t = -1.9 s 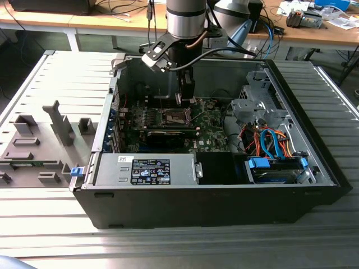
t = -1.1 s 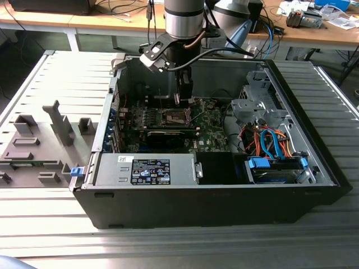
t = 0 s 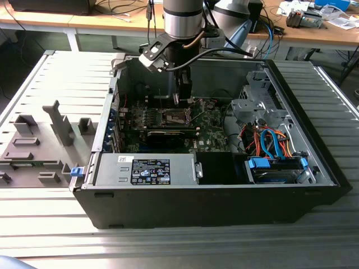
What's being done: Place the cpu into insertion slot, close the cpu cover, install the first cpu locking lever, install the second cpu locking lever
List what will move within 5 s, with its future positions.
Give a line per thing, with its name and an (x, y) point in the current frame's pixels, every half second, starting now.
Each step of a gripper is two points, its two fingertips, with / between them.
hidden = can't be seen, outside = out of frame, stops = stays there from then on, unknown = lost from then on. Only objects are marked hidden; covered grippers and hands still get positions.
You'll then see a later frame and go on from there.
gripper: (183, 106)/(181, 95) (182, 106)/(180, 95) (182, 106)/(180, 95) (181, 106)/(179, 95) (181, 106)/(179, 95) (180, 106)/(178, 95) (179, 106)/(177, 96) (179, 106)/(177, 96) (179, 108)/(177, 97) (178, 111)/(177, 100) (178, 111)/(177, 101)

